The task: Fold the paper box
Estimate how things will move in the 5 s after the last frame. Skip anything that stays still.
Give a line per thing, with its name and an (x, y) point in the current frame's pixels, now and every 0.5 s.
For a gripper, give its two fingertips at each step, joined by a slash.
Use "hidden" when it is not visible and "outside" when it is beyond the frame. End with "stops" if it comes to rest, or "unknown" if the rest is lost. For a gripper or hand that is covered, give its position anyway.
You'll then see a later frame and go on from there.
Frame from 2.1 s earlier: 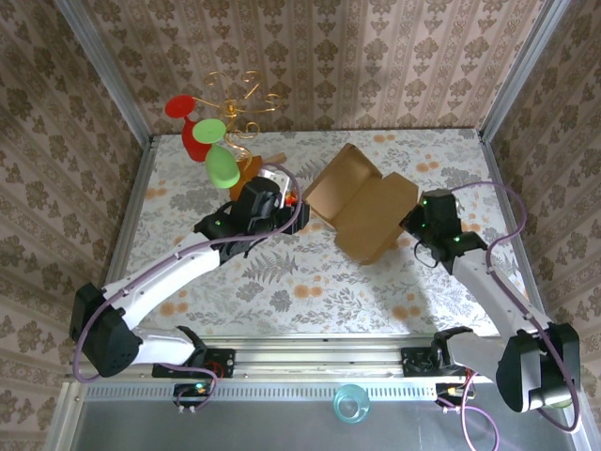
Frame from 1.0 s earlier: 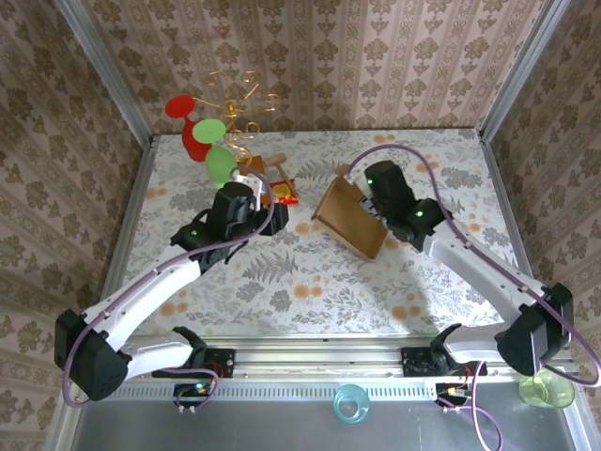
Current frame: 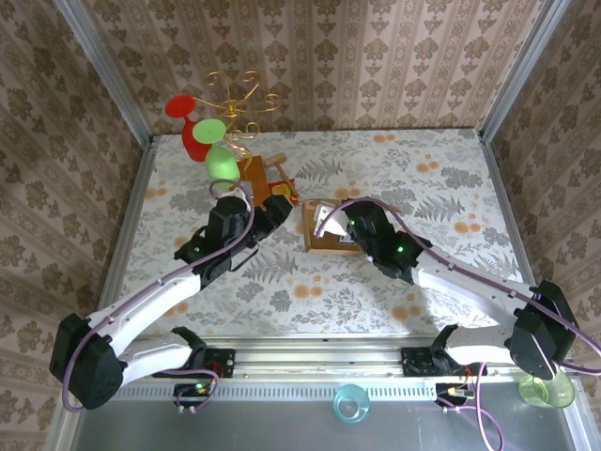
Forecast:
brown cardboard box: (345, 226) (340, 233) (340, 229) (342, 221) (343, 214) (347, 208) (351, 204) (363, 200) stops
robot's left gripper: (276, 214)/(289, 202) (294, 223)/(297, 204) (303, 214)/(302, 202) (302, 203)/(302, 201) (303, 197)/(303, 196) (308, 199)/(308, 198) (313, 198)/(313, 197) (300, 211)/(299, 194) (284, 202)/(293, 188) (304, 208)/(315, 195) (317, 212)/(327, 199)
robot's right gripper: (342, 205)/(342, 205) (337, 209)/(337, 209) (333, 215)/(333, 215) (333, 223)/(333, 222) (380, 201)/(401, 200) (365, 221)/(367, 238) (361, 213)/(361, 222) (375, 197)/(375, 197) stops

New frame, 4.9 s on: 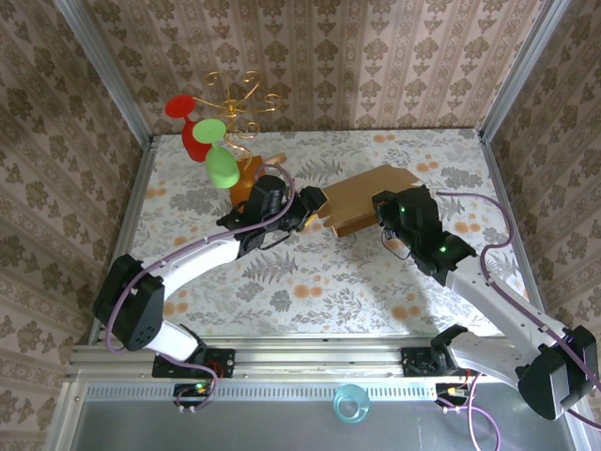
brown cardboard box: (368, 200) (365, 194) (362, 195) (360, 188) (350, 192) (347, 203) (346, 204) (345, 205) stops
robot's left gripper: (316, 211)/(326, 199) (321, 210)/(331, 197) (326, 207)/(333, 198) (328, 199)/(330, 196) (321, 200)/(321, 200) (316, 205)/(316, 205) (316, 207)/(316, 207) (316, 208)/(316, 208) (314, 208)/(314, 208) (313, 208)/(313, 208) (310, 213)/(311, 212)
robot's right gripper: (376, 197)/(376, 197) (374, 195)/(374, 195) (371, 196)/(371, 196) (370, 197)/(370, 197) (380, 190)/(388, 203) (389, 173)/(403, 182) (379, 185)/(395, 193) (371, 191)/(384, 198) (373, 194)/(387, 201) (368, 197)/(379, 203) (370, 198)/(374, 202)

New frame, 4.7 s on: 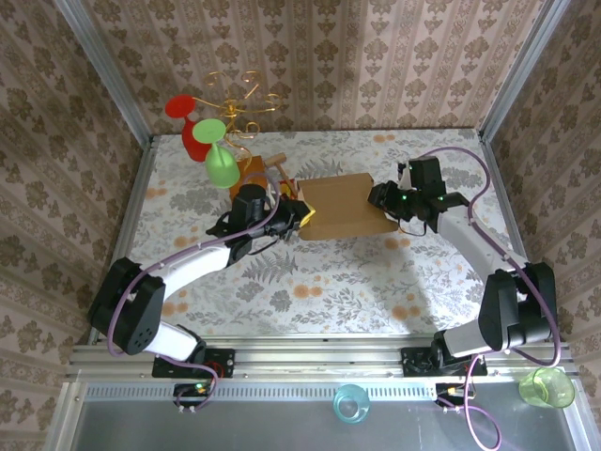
brown cardboard box: (344, 207) (340, 205) (339, 211) (340, 217) (341, 219) (341, 220) (340, 218) (339, 216) (337, 216) (334, 217) (339, 227)
robot's left gripper: (312, 210)/(312, 210) (307, 216)/(309, 212) (306, 212)/(311, 204) (302, 221)/(309, 214) (305, 224)/(310, 220) (305, 226)/(310, 221) (304, 225)/(307, 223) (302, 224)/(304, 223) (300, 224)/(303, 222) (282, 219)/(293, 210) (282, 233)/(290, 218)
robot's right gripper: (369, 198)/(376, 202) (368, 199)/(373, 202) (364, 195)/(367, 197) (367, 200)/(371, 202) (368, 204)/(373, 206) (374, 210)/(387, 214) (371, 213)/(386, 222) (364, 209)/(377, 220) (355, 204)/(362, 215) (358, 211)/(361, 220) (364, 221)/(366, 233)

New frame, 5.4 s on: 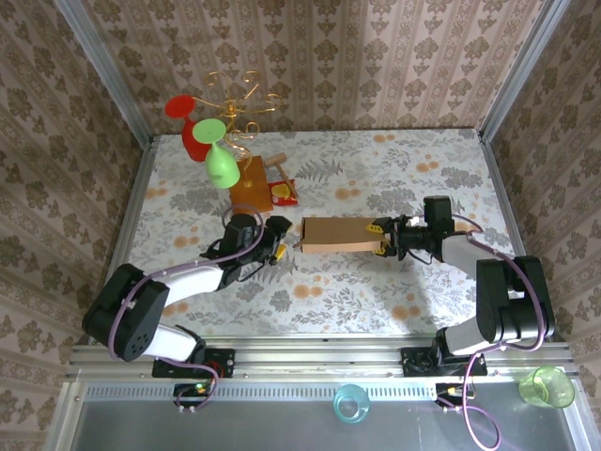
brown cardboard box: (343, 235) (342, 237) (345, 240) (345, 241) (345, 245) (347, 250) (347, 249) (347, 249) (346, 249) (346, 248) (346, 243)
robot's left gripper: (284, 245)/(291, 225) (289, 250)/(291, 226) (270, 225)/(282, 217) (278, 254)/(294, 275) (282, 230)/(297, 256) (296, 235)/(306, 263) (295, 243)/(303, 272) (296, 235)/(305, 265) (305, 231)/(314, 261) (311, 237)/(318, 263) (312, 237)/(318, 258)

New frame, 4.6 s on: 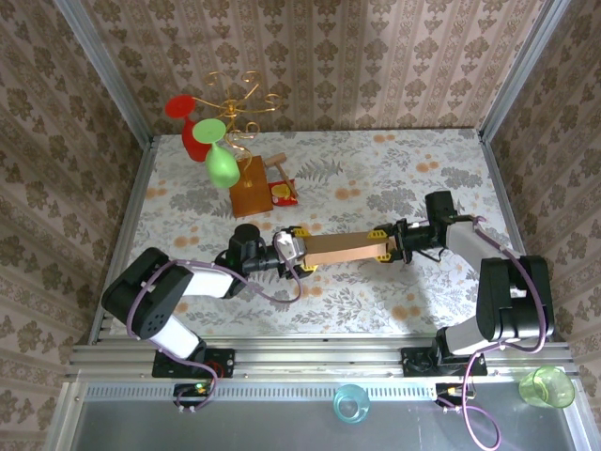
brown cardboard box: (346, 248) (346, 242) (347, 237) (344, 238) (339, 241) stops
robot's left gripper: (311, 237)/(318, 262) (312, 237)/(318, 258) (314, 241)/(319, 259) (312, 245)/(318, 261) (309, 247)/(314, 262) (306, 249)/(311, 264) stops
robot's right gripper: (367, 239)/(370, 252) (367, 237)/(369, 250) (370, 212)/(374, 233) (386, 202)/(389, 226) (403, 201)/(410, 207) (381, 200)/(392, 198) (372, 207)/(382, 204) (372, 212)/(378, 209) (373, 212)/(373, 212) stops

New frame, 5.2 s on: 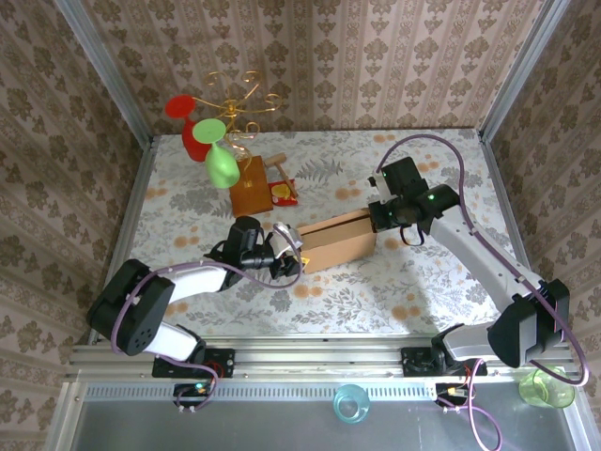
robot's left gripper: (302, 247)/(307, 260) (301, 247)/(306, 259) (296, 241)/(305, 258) (296, 244)/(308, 265) (281, 228)/(295, 238) (281, 222)/(296, 231) (285, 227)/(299, 235) (289, 227)/(298, 233) (292, 230)/(298, 233) stops

